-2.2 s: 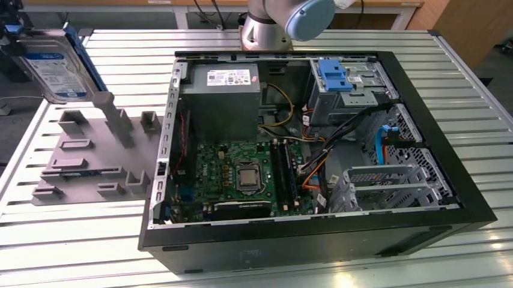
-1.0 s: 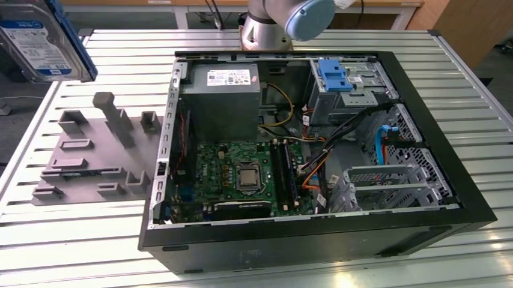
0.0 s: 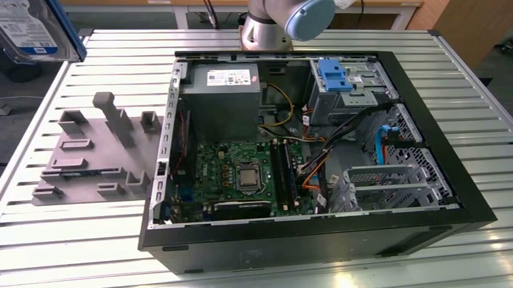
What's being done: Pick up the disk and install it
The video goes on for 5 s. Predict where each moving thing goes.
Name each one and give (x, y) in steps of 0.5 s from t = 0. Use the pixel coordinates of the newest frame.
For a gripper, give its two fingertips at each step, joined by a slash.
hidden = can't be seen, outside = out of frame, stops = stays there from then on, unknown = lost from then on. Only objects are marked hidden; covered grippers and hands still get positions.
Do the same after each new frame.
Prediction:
hard disk in blue caddy: (24, 18) (19, 12) (19, 12) (27, 12) (37, 12) (49, 12) (62, 13) (74, 13) (90, 13) (106, 13) (122, 13)

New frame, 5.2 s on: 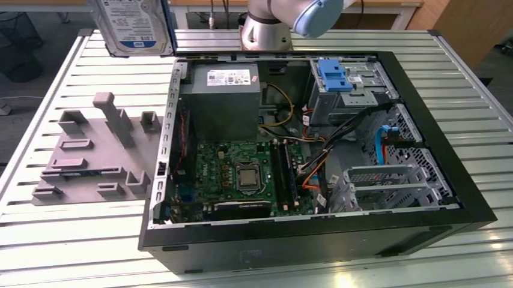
hard disk in blue caddy: (129, 13) (135, 15) (141, 17) (147, 20) (153, 24) (163, 27) (174, 30) (184, 33) (194, 37) (203, 41) (217, 41)
gripper: outside outside outside outside outside outside outside/(148, 3) outside/(153, 7) (162, 1)/(160, 12) (177, 3)/(175, 14) (195, 5)/(194, 16)

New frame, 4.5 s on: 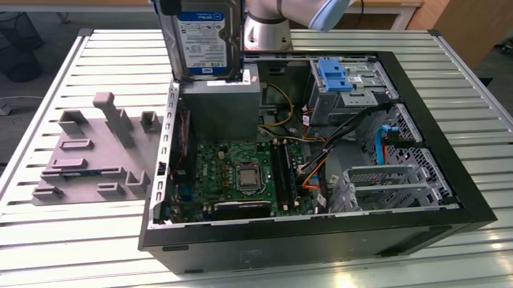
hard disk in blue caddy: (203, 41) (217, 41) (227, 44) (233, 48) (237, 52) (243, 57) (250, 62) (256, 67) (263, 73) (269, 77) (273, 77)
gripper: (177, 3)/(175, 14) (195, 5)/(194, 16) (208, 7)/(207, 18) (208, 12)/(208, 24) (210, 17)/(209, 29) (223, 19)/(223, 31) (228, 24)/(229, 36) (229, 33)/(229, 46) (231, 41)/(231, 54) (246, 42)/(248, 56) (253, 42)/(255, 56)

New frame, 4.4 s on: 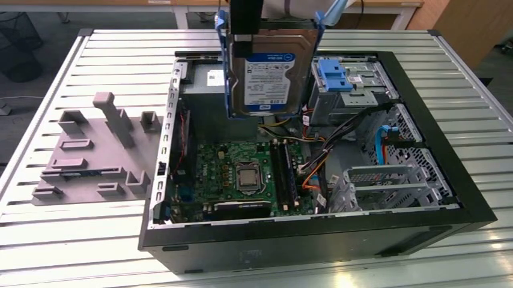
hard disk in blue caddy: (269, 77) (272, 77) (275, 77) (279, 77) (280, 79) (281, 82) (284, 91) (286, 93) (286, 91) (288, 100) (297, 107)
gripper: (243, 42)/(244, 56) (253, 42)/(255, 56) (254, 42)/(255, 56) (254, 42)/(256, 56) (254, 43)/(256, 56) (256, 48)/(258, 63) (257, 58)/(259, 73) (258, 59)/(260, 74) (258, 56)/(260, 71) (259, 63)/(262, 80) (264, 72)/(266, 89)

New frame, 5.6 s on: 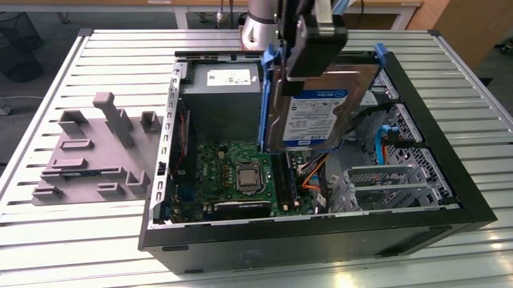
hard disk in blue caddy: (316, 110) (334, 112) (348, 114) (359, 120) (369, 126) (380, 132) (389, 136) (397, 139) (408, 141) (417, 142) (420, 143)
gripper: (287, 75)/(291, 92) (307, 75)/(312, 92) (319, 79)/(324, 96) (322, 90)/(328, 108) (333, 95)/(340, 114) (351, 98)/(359, 117) (367, 100)/(376, 119) (372, 103)/(381, 122) (384, 107)/(393, 126) (395, 108)/(405, 128) (399, 110)/(409, 130)

